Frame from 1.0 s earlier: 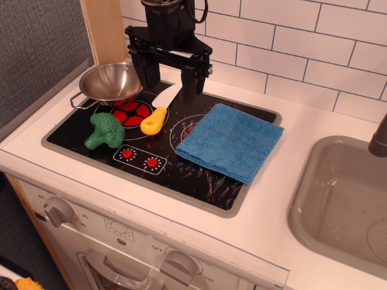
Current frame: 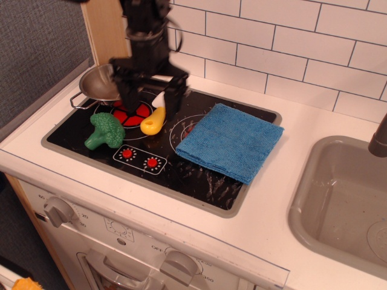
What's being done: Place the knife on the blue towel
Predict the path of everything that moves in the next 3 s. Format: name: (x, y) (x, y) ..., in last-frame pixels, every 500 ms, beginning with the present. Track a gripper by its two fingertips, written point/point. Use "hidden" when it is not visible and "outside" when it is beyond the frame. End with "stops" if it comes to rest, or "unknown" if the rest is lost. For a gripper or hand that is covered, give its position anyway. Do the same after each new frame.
toy knife with yellow handle: (160, 110) (160, 110) (161, 109) (184, 80) (226, 116) (223, 143) (223, 143)
black robot gripper: (131, 109)/(171, 118) (128, 122)/(161, 130) (137, 129)/(163, 136) (159, 102)/(184, 109) (197, 138)/(223, 148) (185, 135)/(229, 148) (178, 117)/(220, 132)

